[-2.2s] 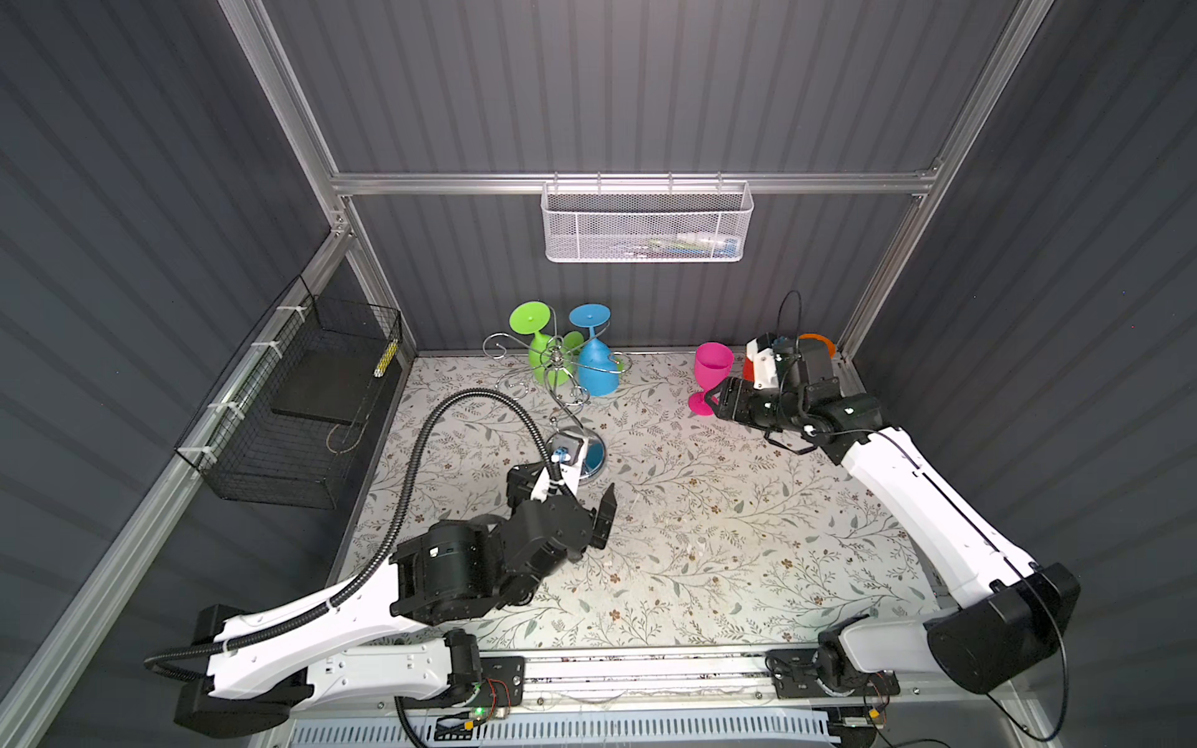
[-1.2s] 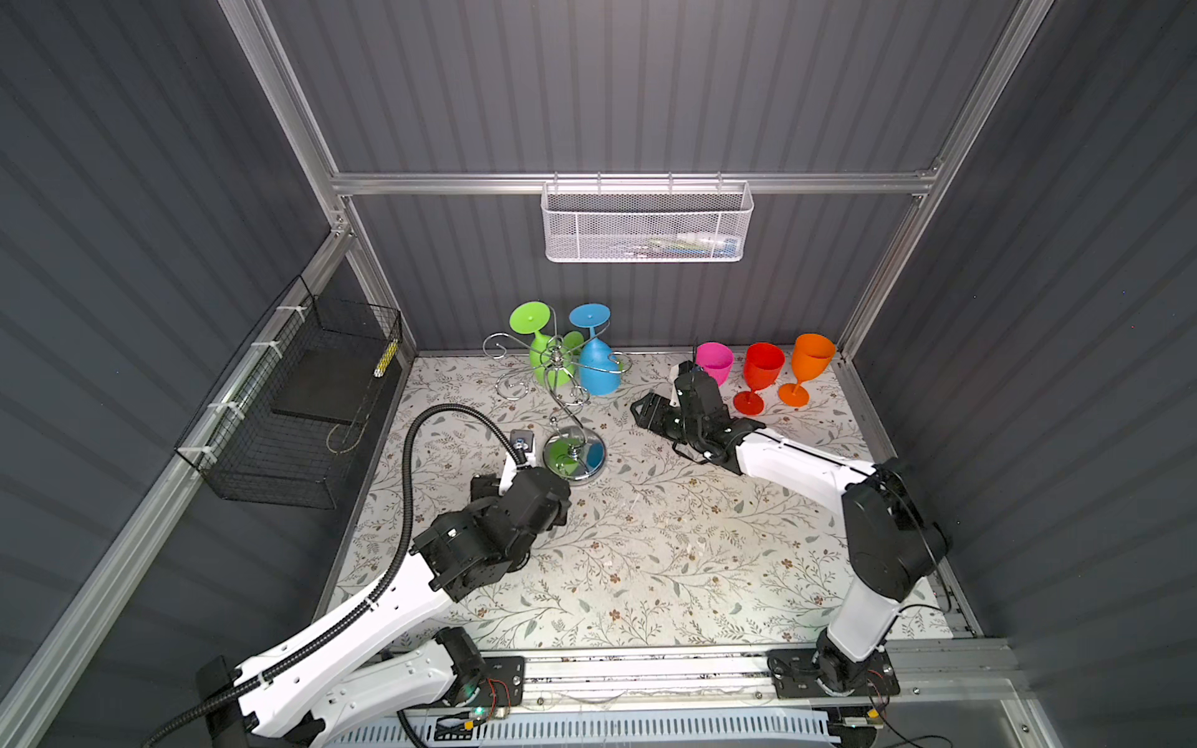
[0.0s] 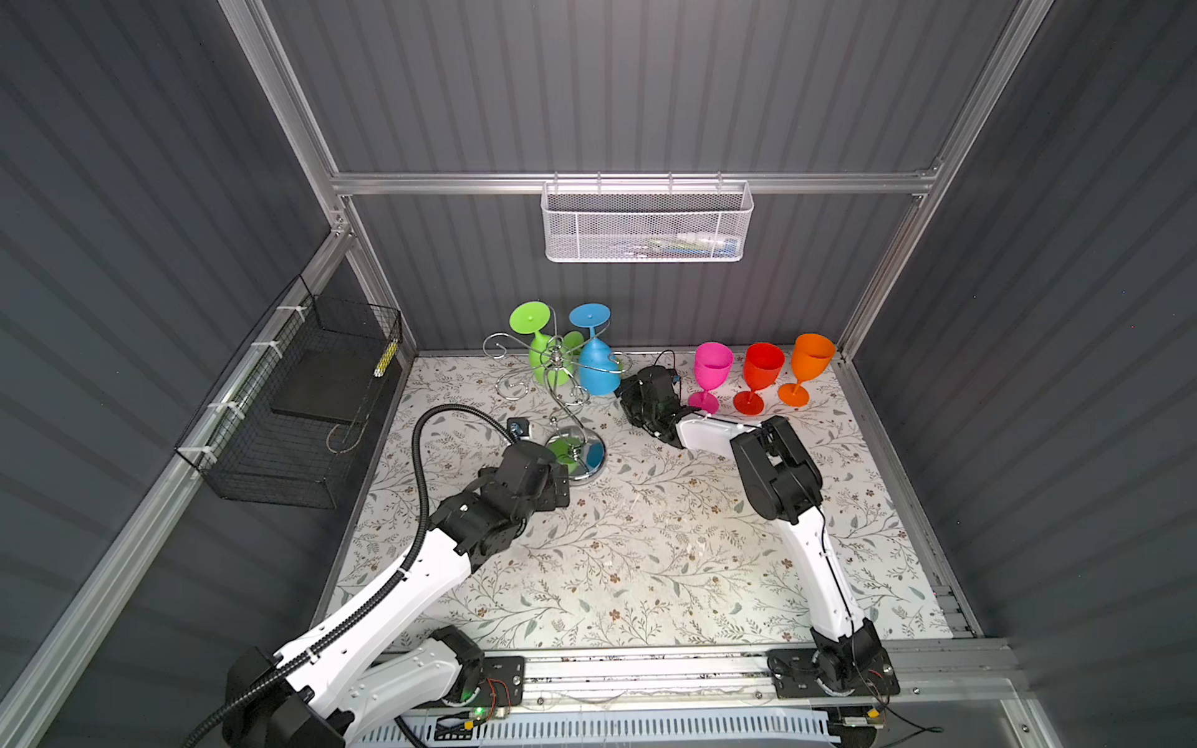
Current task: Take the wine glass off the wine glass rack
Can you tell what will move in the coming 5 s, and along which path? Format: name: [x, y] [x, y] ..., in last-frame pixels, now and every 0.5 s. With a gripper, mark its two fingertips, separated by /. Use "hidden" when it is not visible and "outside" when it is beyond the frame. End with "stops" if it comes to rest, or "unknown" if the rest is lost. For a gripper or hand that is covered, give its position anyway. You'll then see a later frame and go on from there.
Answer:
green wine glass: [576, 363] [576, 363] [576, 363] [576, 363] [576, 363] [576, 363] [588, 361] [610, 360] [630, 361] [637, 370] [644, 380]
robot's left gripper: [507, 473]/[559, 471] [518, 475]/[569, 476] [529, 473]/[578, 478] [528, 472]/[578, 476] [528, 472]/[578, 476] [528, 472]/[578, 476] [521, 472]/[572, 474] [520, 481]/[570, 483] [520, 488]/[569, 489] [526, 488]/[575, 490] [530, 489]/[579, 492]
robot's right gripper: [613, 383]/[622, 400] [618, 361]/[624, 379] [611, 361]/[615, 378] [609, 349]/[612, 366] [605, 350]/[607, 363] [602, 349]/[602, 351] [610, 352]/[610, 353] [626, 355]/[626, 356] [646, 357]/[646, 357] [645, 368]/[645, 369] [639, 370]/[640, 371]

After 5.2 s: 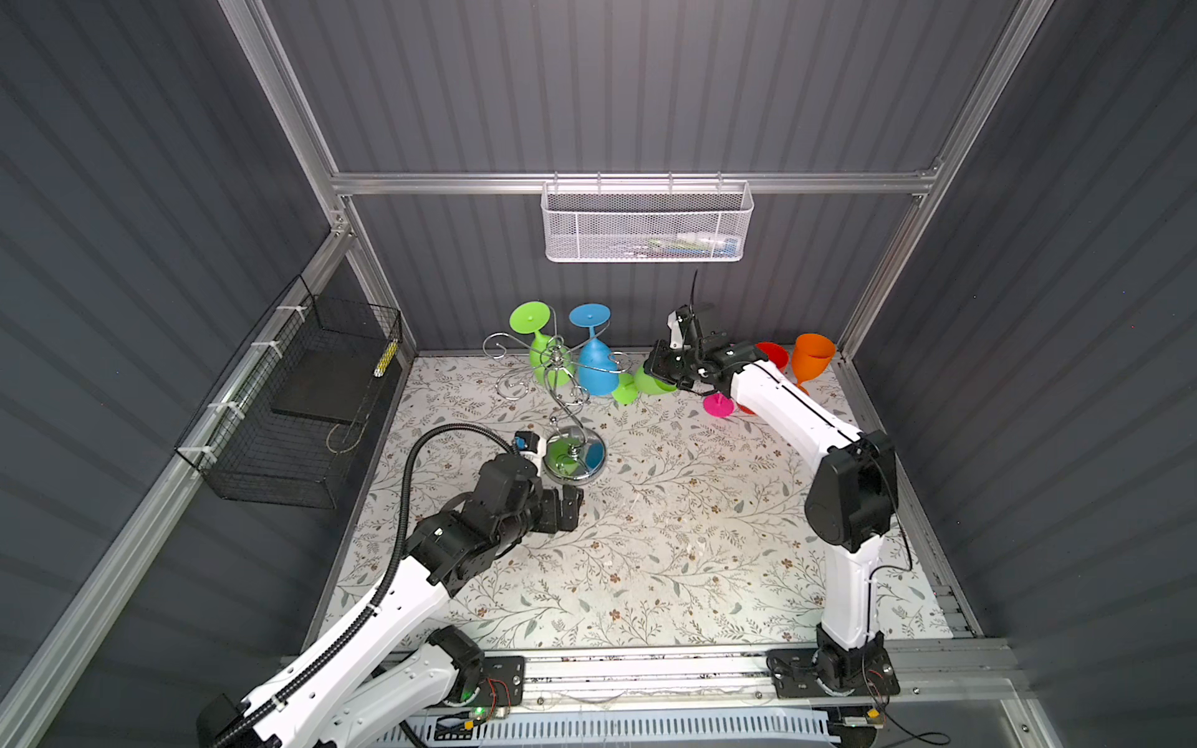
green wine glass: [647, 383] [670, 389] stops
robot's left gripper: [533, 490]/[581, 493] [535, 491]/[583, 496] [539, 493]/[586, 498] [542, 493]/[589, 498] [544, 491]/[591, 496] [523, 496]/[573, 501] [503, 462]/[557, 473] [537, 372]/[592, 402] [540, 381]/[591, 421] [518, 381]/[573, 416] [515, 383]/[570, 416]
robot's right gripper: [644, 365]/[645, 366] [656, 374]/[657, 374] [663, 385]/[664, 385] [662, 387]/[663, 386] [652, 378]/[666, 373] [656, 354]/[685, 348] [652, 312]/[676, 320] [630, 299]/[642, 316] [622, 297]/[630, 313] [609, 294]/[617, 307] [598, 296]/[604, 306]

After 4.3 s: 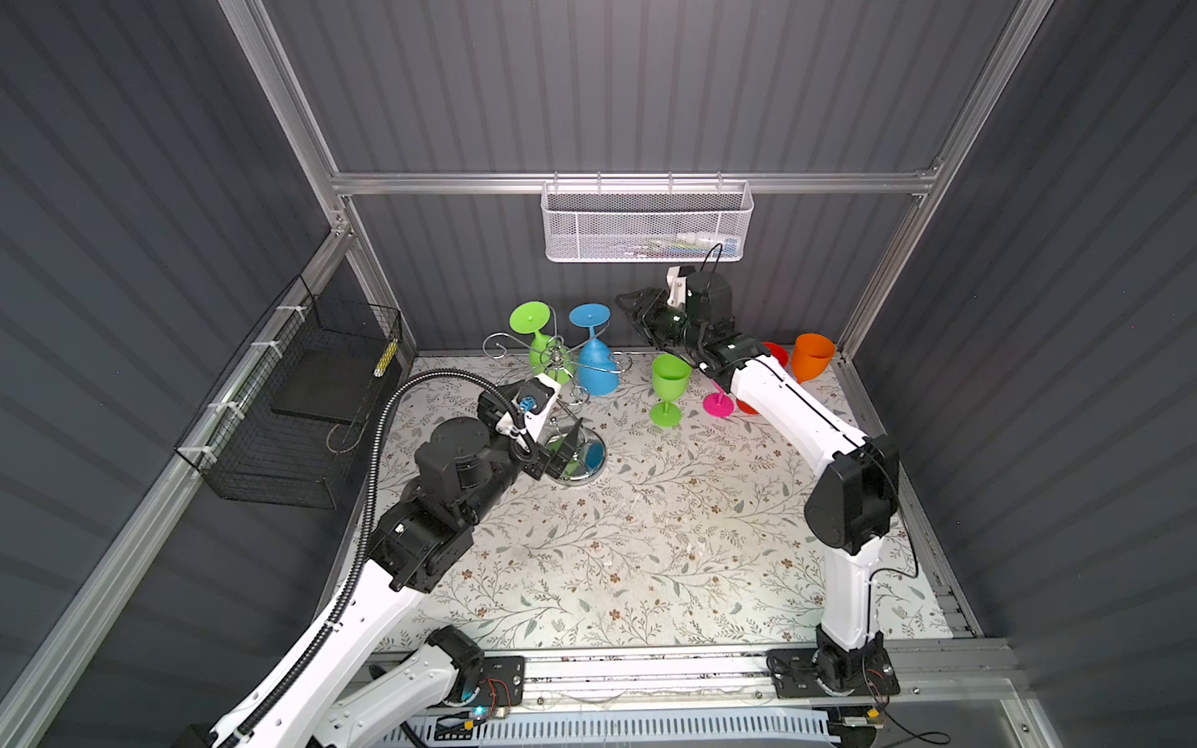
robot's right gripper: [614, 299]/[622, 313] [601, 298]/[608, 309] [596, 300]/[602, 308] [599, 303]/[608, 314] [600, 300]/[609, 310] [595, 300]/[605, 310] [600, 305]/[611, 314] [590, 299]/[600, 308] stops

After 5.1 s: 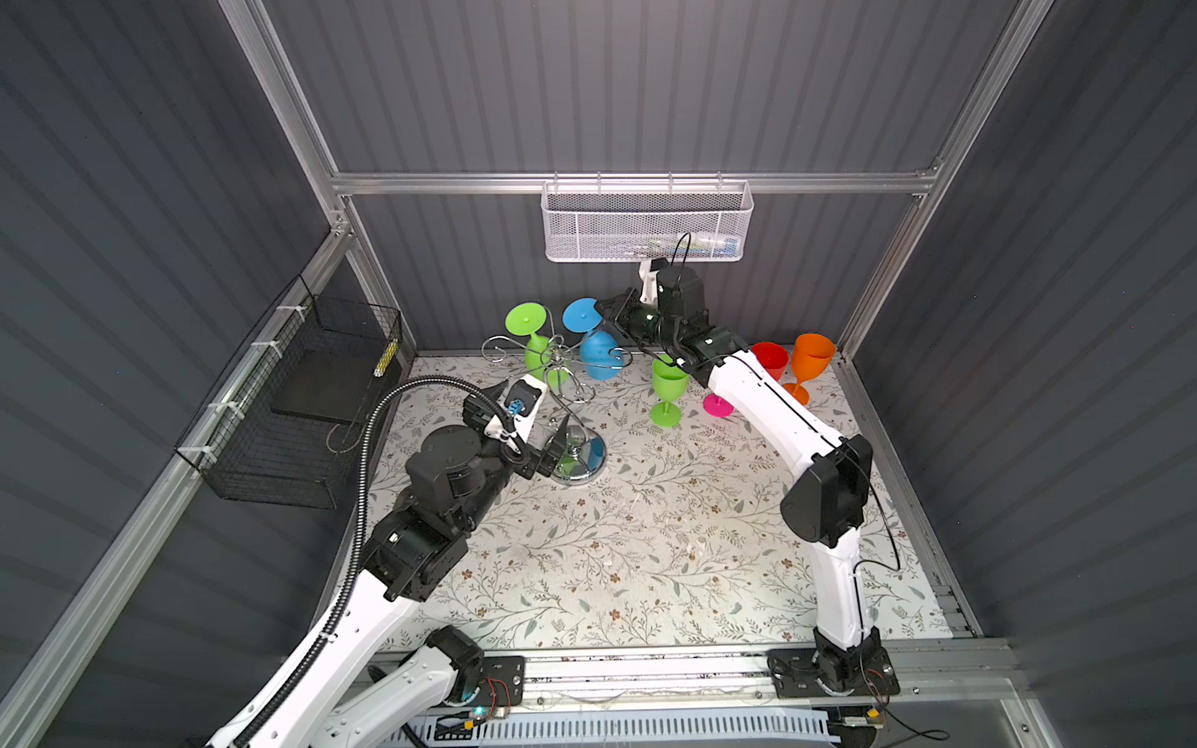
blue wine glass: [593, 340] [608, 331] [612, 340] [597, 346] [582, 337] [591, 322] [634, 307] [676, 342] [688, 412] [656, 456] [634, 476]
robot's left gripper: [509, 384]/[565, 416] [509, 384]/[565, 416] [511, 384]/[566, 416] [511, 384]/[566, 416] [511, 384]/[566, 416] [512, 384]/[568, 416] [514, 384]/[568, 417] [522, 375]/[579, 398] [524, 424]/[566, 409] [535, 493]/[564, 461] [532, 529]/[552, 492]
robot's right gripper: [595, 305]/[596, 306] [611, 298]/[611, 299] [613, 307]/[614, 308] [599, 312]/[599, 313] [583, 302]/[584, 303] [588, 288]/[589, 288] [639, 278]/[640, 279] [703, 312]/[704, 312] [687, 415]/[688, 414] [640, 479]/[641, 477] [617, 522]/[618, 520]

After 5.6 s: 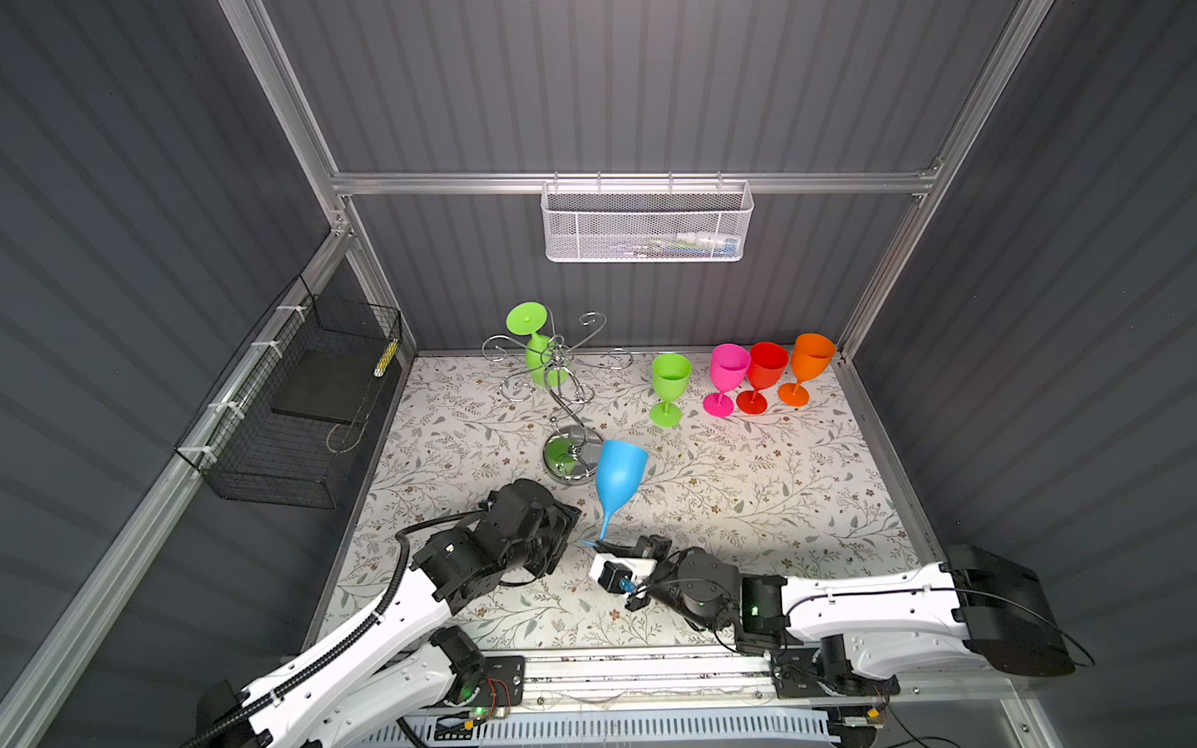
blue wine glass: [615, 490] [615, 490] [615, 490] [618, 491] [613, 501] [614, 513] [620, 521] [619, 521] [614, 523] [628, 509] [666, 477]
robot's left gripper: [566, 541]/[579, 512] [579, 546]/[587, 521] [583, 533]/[586, 525] [584, 530]/[584, 528] [578, 529]/[578, 527] [576, 539]/[577, 538] [582, 535]/[583, 534] [585, 527]/[586, 527] [580, 530]/[580, 529] [571, 535]/[579, 522] [565, 543]/[584, 519]
robot's right gripper: [596, 544]/[596, 542] [593, 542]/[593, 540] [592, 542]/[593, 540] [590, 547]/[591, 546] [590, 556]/[600, 532] [616, 540]/[632, 509] [650, 492]/[666, 473] [626, 517]/[641, 503] [610, 526]/[612, 524] [622, 516]/[623, 515] [665, 477]/[666, 476]

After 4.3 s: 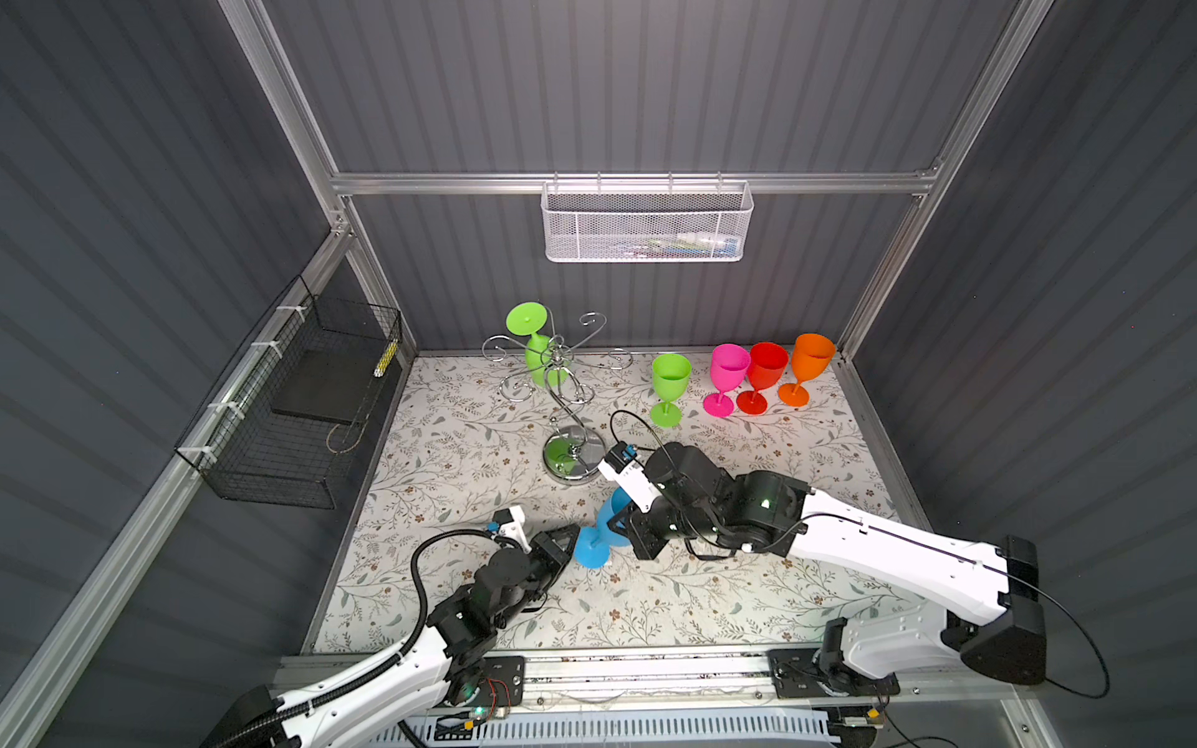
blue wine glass: [610, 524] [648, 492] [687, 460] [726, 428] stops
robot's left gripper: [575, 532]/[578, 527] [566, 543]/[583, 518] [564, 543]/[585, 519] [566, 545]/[588, 523] [567, 539]/[591, 518] [567, 539]/[591, 519] [565, 538]/[589, 518] [541, 527]/[571, 507] [503, 503]/[546, 485] [460, 392]/[524, 375] [464, 291]/[523, 275]
robot's right gripper: [611, 524]/[612, 523] [645, 497]/[646, 496] [687, 461]/[689, 460] [714, 426]/[716, 426] [714, 413]/[716, 413] [708, 417]/[714, 416] [698, 419]/[721, 414] [697, 392]/[738, 386] [689, 386]/[734, 380] [638, 378]/[679, 367] [618, 388]/[658, 371]

